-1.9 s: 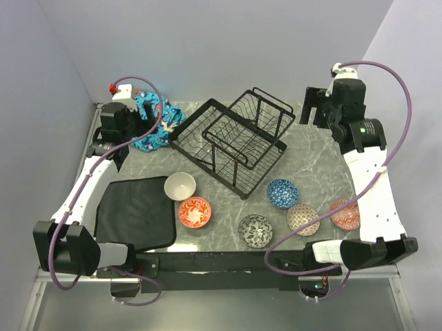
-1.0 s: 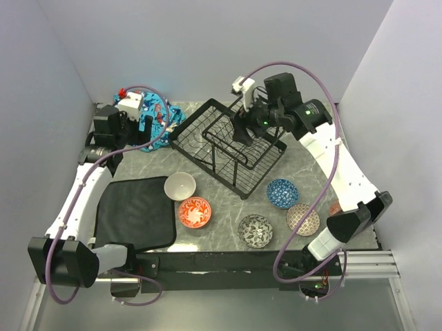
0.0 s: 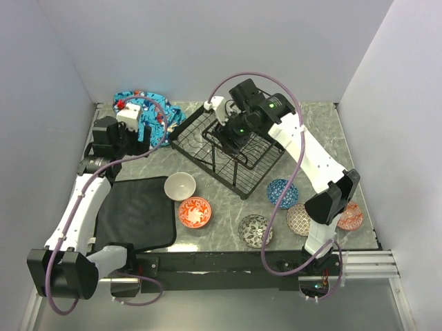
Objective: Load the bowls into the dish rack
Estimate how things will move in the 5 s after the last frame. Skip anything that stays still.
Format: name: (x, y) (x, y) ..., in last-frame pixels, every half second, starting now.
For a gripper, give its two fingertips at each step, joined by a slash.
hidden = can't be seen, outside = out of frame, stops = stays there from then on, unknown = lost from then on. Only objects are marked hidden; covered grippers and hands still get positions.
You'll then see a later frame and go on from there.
black wire dish rack: (235, 141) (235, 140) (239, 133) (240, 130) (243, 125) stops
robot's left gripper: (123, 135)/(148, 141) (132, 136)/(154, 146) (144, 135)/(162, 149) (150, 134)/(167, 149) (153, 131)/(170, 144) (147, 131)/(166, 143) (98, 148)/(123, 141) (94, 161)/(119, 153) (94, 167)/(120, 160) stops
robot's right gripper: (225, 153)/(231, 142) (233, 151)/(234, 150) (257, 140)/(257, 139) (263, 137)/(263, 136) (271, 125)/(272, 111) (252, 98)/(265, 78) (184, 124)/(198, 117) (178, 147)/(192, 142) (181, 155)/(192, 151) (182, 158)/(188, 155) (186, 158)/(189, 156)

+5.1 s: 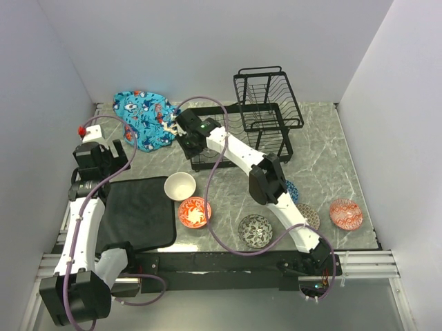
black wire dish rack: (247, 123) (253, 123) (259, 125) (254, 128) (236, 129) (239, 123) (245, 119) (247, 117) stops
robot's left gripper: (98, 164)/(123, 157) (102, 165)/(127, 159) (104, 162)/(128, 158) (105, 161)/(129, 157) (107, 162)/(131, 158) (110, 162)/(134, 158) (122, 163)/(145, 164) (124, 163)/(147, 165) (125, 162)/(148, 165) (126, 162)/(148, 164) (129, 161)/(151, 165)
robot's right gripper: (188, 159)/(191, 157) (201, 167)/(203, 166) (211, 176)/(212, 174) (220, 187)/(221, 185) (224, 193)/(224, 191) (246, 183)/(246, 181) (265, 179)/(264, 178) (272, 169)/(272, 169) (274, 167)/(274, 167) (275, 167)/(275, 167) (276, 163)/(275, 156)

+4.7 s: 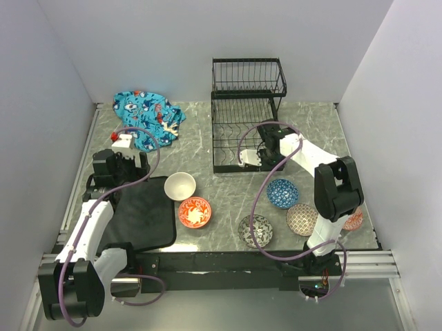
plain beige bowl: (180, 186) (180, 186) (180, 186) (180, 186) (179, 186) (178, 183) (177, 181) (188, 166) (228, 167) (261, 154) (263, 145)
robot's left gripper: (126, 164)/(149, 166) (136, 150)/(158, 157) (192, 150)/(204, 170) (212, 145)/(223, 164) (181, 175)/(197, 185) (187, 182)/(197, 187) (190, 187)/(191, 187) (196, 176)/(196, 176) (243, 166)/(243, 166) (261, 154)/(261, 154) (266, 142)/(266, 142)
robot's right gripper: (276, 168)/(276, 165) (277, 159)/(278, 151) (282, 149)/(297, 140) (293, 142)/(312, 138) (294, 147)/(313, 143) (293, 147)/(312, 143) (293, 149)/(312, 146) (295, 149)/(314, 145) (308, 148)/(328, 146) (314, 155)/(334, 154) (317, 156)/(337, 156)

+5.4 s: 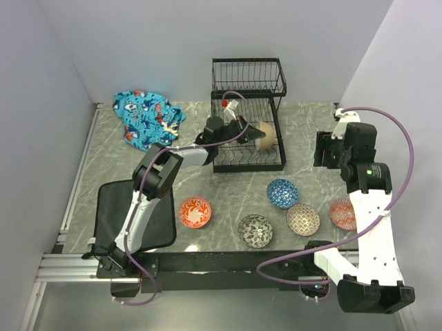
plain beige bowl: (265, 137) (266, 133) (266, 129) (267, 126) (264, 125) (262, 124) (262, 127) (264, 126) (263, 123) (262, 122) (259, 122)
robot's left gripper: (265, 134)/(265, 134) (268, 135)/(268, 135) (268, 131)/(268, 131) (267, 128)/(267, 128) (263, 127)/(263, 127) (262, 127)/(262, 127) (261, 126)/(261, 126) (263, 119)/(263, 119) (262, 117)/(262, 117) (260, 117)/(261, 115) (257, 126)/(260, 122)

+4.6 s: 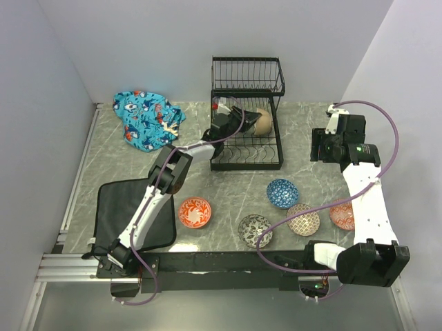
orange and white floral bowl: (195, 212) (195, 212) (195, 212) (195, 212) (195, 212) (195, 212) (195, 212) (204, 197) (222, 172) (241, 145) (246, 133)
robot's left gripper: (259, 118)/(261, 116) (257, 126)/(260, 122) (252, 130)/(260, 124) (238, 155)/(249, 155) (201, 177)/(204, 195) (185, 215)/(183, 229) (190, 221)/(188, 231) (190, 225)/(190, 225) (232, 179)/(232, 179) (247, 141)/(247, 141) (245, 128)/(245, 128)

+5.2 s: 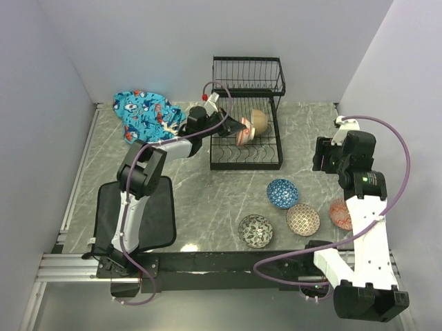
orange and white floral bowl: (244, 132) (251, 128) (251, 129) (250, 131) (252, 131) (250, 133) (248, 132) (244, 123) stops
robot's right gripper: (314, 158)/(333, 159) (314, 154)/(332, 154) (313, 151)/(331, 151) (313, 147)/(331, 148) (313, 145)/(331, 145) (313, 145)/(331, 145) (311, 145)/(329, 145) (307, 143)/(324, 142) (306, 144)/(324, 143) (297, 144)/(314, 141) (290, 145)/(306, 139)

